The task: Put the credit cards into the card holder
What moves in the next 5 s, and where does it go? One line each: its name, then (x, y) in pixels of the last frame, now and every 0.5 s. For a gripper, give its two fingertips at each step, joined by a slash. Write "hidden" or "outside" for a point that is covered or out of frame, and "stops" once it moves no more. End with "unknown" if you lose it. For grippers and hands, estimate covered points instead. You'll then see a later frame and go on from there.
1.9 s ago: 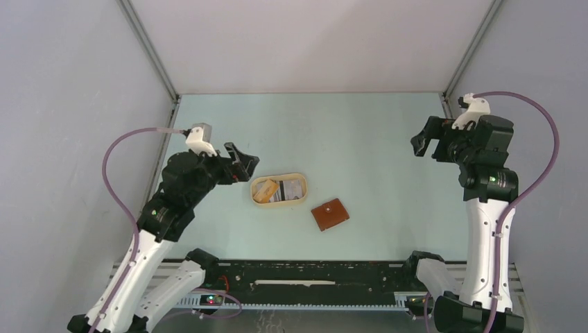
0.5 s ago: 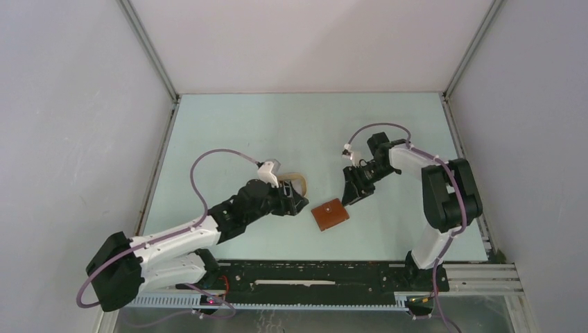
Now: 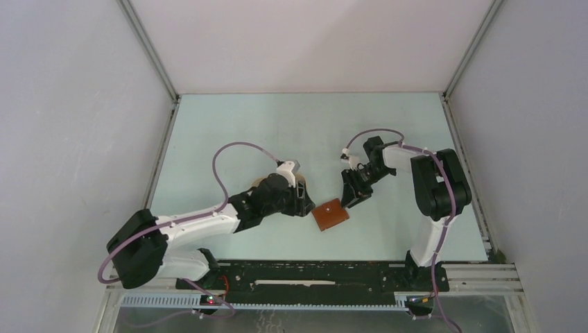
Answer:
robot's left gripper: (302, 202)/(313, 205) (309, 213)/(317, 215) (313, 216)/(319, 218) (313, 194)/(326, 203) (319, 202)/(331, 213) (320, 203)/(328, 212) (323, 200)/(332, 208) (325, 202)/(332, 208) (328, 203)/(328, 203) (324, 196)/(324, 196) (318, 192)/(318, 192)

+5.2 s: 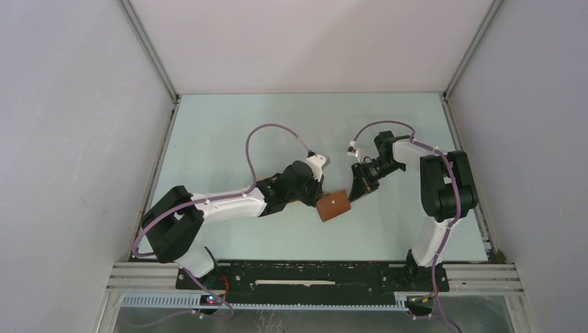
brown leather card holder: (334, 205) (328, 208) (328, 208) (328, 208) (328, 208) (328, 208) (330, 205) (335, 198) (341, 198) stops
robot's left gripper: (322, 194)/(322, 194) (331, 190)/(331, 190) (321, 192)/(327, 194) (314, 195)/(325, 199) (312, 197)/(321, 200) (315, 196)/(317, 197) (320, 192)/(320, 192) (333, 184)/(333, 184) (339, 185)/(339, 185) (327, 187)/(327, 187) (320, 187)/(320, 187)
robot's right gripper: (350, 200)/(351, 199) (359, 186)/(364, 185) (348, 196)/(354, 195) (350, 194)/(356, 195) (350, 195)/(356, 196) (350, 195)/(356, 196) (350, 195)/(355, 196) (346, 195)/(351, 198) (349, 194)/(355, 198) (351, 196)/(355, 199) (356, 196)/(356, 196)

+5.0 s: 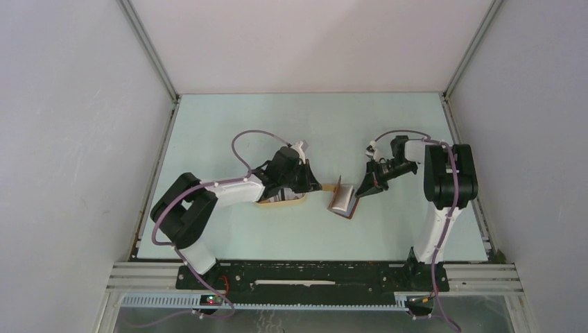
brown leather card holder: (344, 199) (348, 193) (352, 188) stops
robot's left gripper: (320, 187)/(320, 187) (327, 182)/(327, 182) (324, 190)/(324, 190) (324, 190)/(324, 190) (324, 190)/(324, 190) (325, 190)/(325, 190) (317, 182)/(322, 182) (330, 174)/(330, 174) (339, 183)/(339, 183) (337, 189)/(337, 189) (337, 189)/(337, 189)
robot's right gripper: (358, 195)/(358, 195) (381, 178)/(381, 178) (383, 170)/(390, 170) (363, 176)/(369, 175) (360, 181)/(366, 180) (349, 182)/(353, 182) (338, 192)/(342, 193) (342, 193)/(342, 193) (345, 194)/(345, 194) (352, 185)/(352, 185) (367, 179)/(372, 179)

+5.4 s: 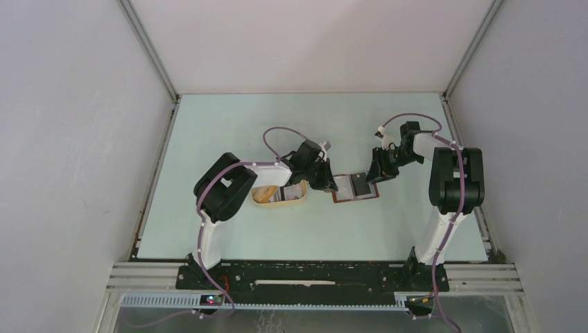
robot's left gripper: (337, 189)/(337, 189) (337, 190)/(337, 190) (337, 189)/(339, 189) (331, 188)/(334, 188) (327, 180)/(330, 180) (332, 191)/(335, 191) (332, 193)/(335, 193) (332, 193)/(335, 193) (332, 193)/(336, 193) (330, 180)/(334, 180) (336, 184)/(339, 184)
robot's right gripper: (365, 182)/(370, 182) (361, 180)/(365, 181) (351, 181)/(354, 182) (347, 187)/(350, 188) (369, 177)/(373, 179) (366, 182)/(371, 183) (366, 183)/(370, 185) (360, 181)/(362, 182) (345, 189)/(348, 191) (356, 184)/(357, 185) (367, 183)/(369, 183)

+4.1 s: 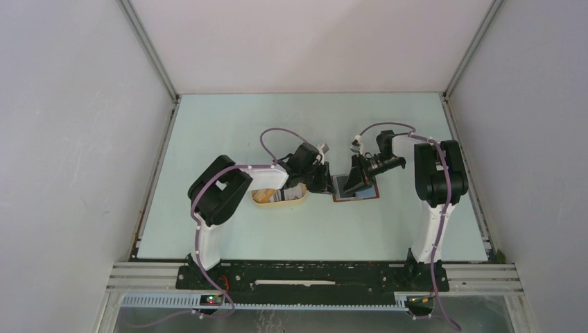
robot's left gripper: (332, 192)/(335, 192) (333, 177)/(336, 177) (333, 185)/(336, 185) (286, 141)/(305, 145) (263, 173)/(286, 173) (246, 183)/(266, 179) (243, 194)/(257, 189) (250, 197)/(259, 194) (255, 198)/(259, 196) (259, 196)/(261, 195) (261, 195)/(263, 194)
robot's right gripper: (344, 190)/(346, 192) (360, 181)/(362, 182) (368, 183)/(371, 183) (377, 159)/(381, 157) (365, 169)/(370, 164) (319, 183)/(323, 181) (282, 186)/(291, 184) (274, 194)/(287, 192) (272, 188)/(287, 188) (270, 189)/(284, 191) (267, 189)/(280, 193)

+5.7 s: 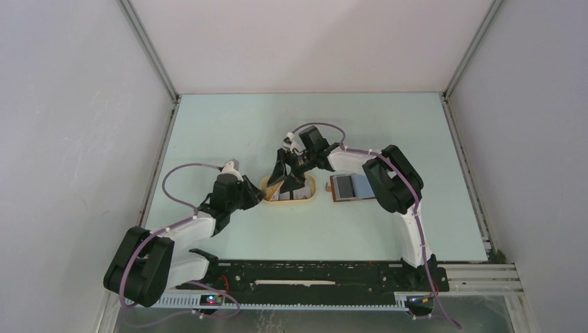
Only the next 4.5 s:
robot's right gripper: (268, 186)/(279, 192) (267, 185)/(279, 191) (268, 185)/(281, 190) (272, 185)/(283, 190) (276, 185)/(287, 190) (281, 184)/(291, 189) (284, 184)/(293, 189) (291, 186)/(296, 188) (296, 190)/(296, 190) (298, 191)/(298, 191)

